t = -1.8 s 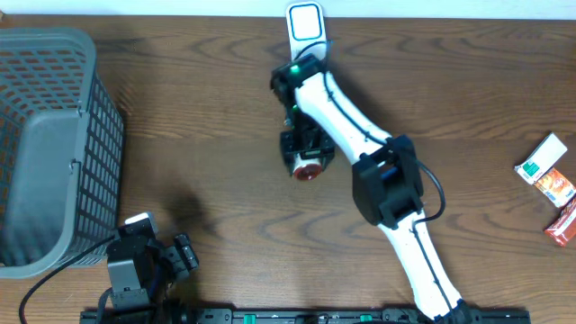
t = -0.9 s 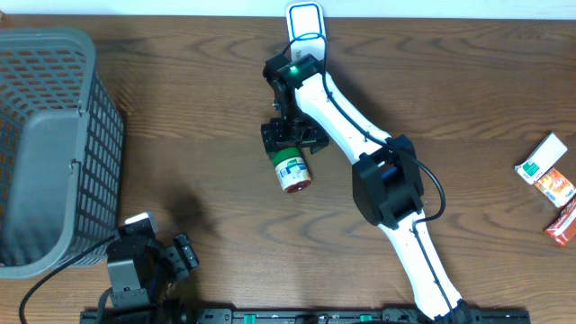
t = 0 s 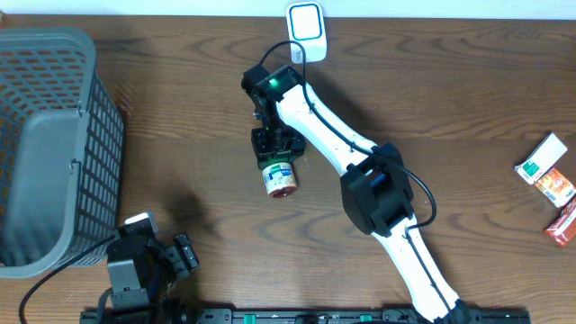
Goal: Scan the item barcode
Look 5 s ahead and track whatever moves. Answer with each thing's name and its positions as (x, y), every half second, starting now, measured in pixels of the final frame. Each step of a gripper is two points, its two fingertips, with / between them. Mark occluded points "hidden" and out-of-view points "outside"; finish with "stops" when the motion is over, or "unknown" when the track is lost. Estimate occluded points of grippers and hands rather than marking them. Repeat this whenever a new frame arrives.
small jar with green lid and white label: (278, 176) (268, 149) (257, 142) (253, 151) (258, 150) (259, 150) (259, 150) (261, 153) (275, 162) (266, 164) (263, 158)
robot's right gripper: (263, 165)/(285, 161) (252, 129)/(273, 124) (243, 129)/(261, 121) (242, 145)/(277, 122) (236, 147)/(274, 128) (240, 155)/(276, 140) (241, 151)/(274, 137) (248, 159)/(273, 150) (261, 169)/(284, 166) (248, 166)/(272, 168) (246, 153)/(270, 165)

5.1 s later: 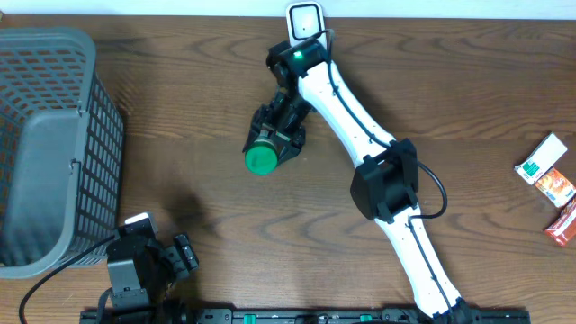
robot's right gripper: (248, 150)/(272, 164) (256, 152)/(275, 169) (246, 143)/(272, 171) (262, 130)/(289, 157) (275, 106)/(313, 121) (254, 141)/(291, 124) (253, 146)/(278, 112) (276, 172)/(276, 139) (282, 174)/(266, 142) (277, 167)/(257, 132) (276, 176)/(254, 143)

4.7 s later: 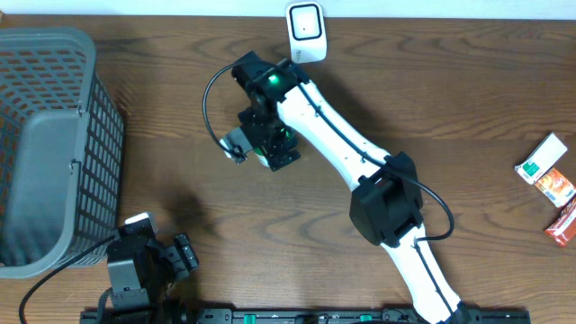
small jar with green lid and white label: (270, 151) hidden hidden (283, 151) (281, 152) (276, 172) (291, 180) (280, 193) stops
robot's right gripper: (274, 170)/(253, 136) (277, 175)/(256, 142) (272, 168)/(256, 130) (287, 101)/(288, 100) (302, 123)/(302, 123) (265, 156)/(265, 156) (274, 185)/(274, 185) (263, 168)/(266, 166) (233, 179)/(267, 158) (282, 129)/(330, 132) (298, 136)/(347, 134)

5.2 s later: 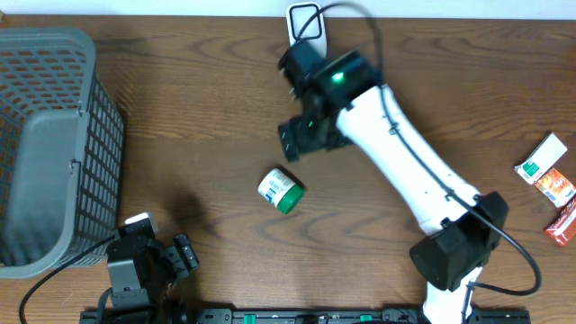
small jar with green lid and white label: (282, 191) (282, 191) (282, 191) (283, 190) (284, 190) (293, 197) (295, 196) (297, 196) (299, 197) (307, 206) (318, 220)
robot's right gripper: (291, 155)/(337, 142) (274, 203)/(308, 176) (272, 203)/(300, 172) (277, 210)/(303, 179) (281, 204)/(299, 184) (286, 206)/(306, 186) (272, 211)/(300, 179) (292, 215)/(318, 182) (300, 211)/(315, 192) (300, 220)/(319, 200) (317, 245)/(339, 227)

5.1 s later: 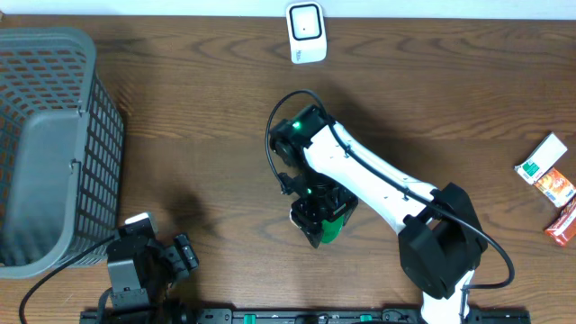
small jar with green lid and white label: (320, 222) (325, 228) (317, 255) (322, 251) (318, 254) (318, 254) hidden hidden (320, 250) hidden (334, 270)
robot's right gripper: (317, 244)/(339, 227) (314, 248)/(344, 231) (312, 247)/(343, 229) (288, 208)/(327, 188) (310, 207)/(356, 195) (305, 259)/(346, 244) (309, 269)/(351, 257) (306, 262)/(346, 249) (312, 274)/(339, 262) (321, 277)/(346, 265) (317, 259)/(346, 253)

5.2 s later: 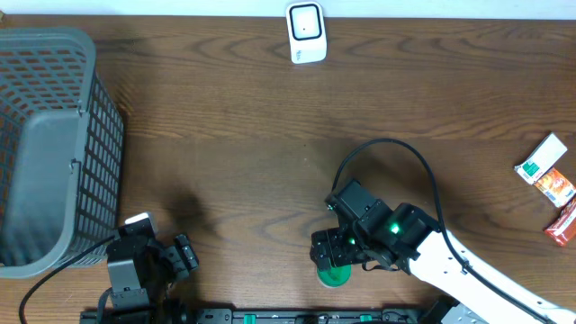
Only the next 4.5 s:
small jar with green lid and white label: (334, 270) (334, 270) (334, 270) (332, 269) (330, 267) (327, 253) (323, 197) (327, 196) (327, 202) (327, 202)
robot's right gripper: (313, 256)/(350, 249) (324, 252)/(370, 241) (317, 259)/(364, 248) (311, 278)/(356, 266) (313, 277)/(347, 268) (304, 253)/(331, 249) (310, 184)/(334, 194) (316, 186)/(338, 201) (316, 189)/(342, 208) (312, 195)/(352, 214)

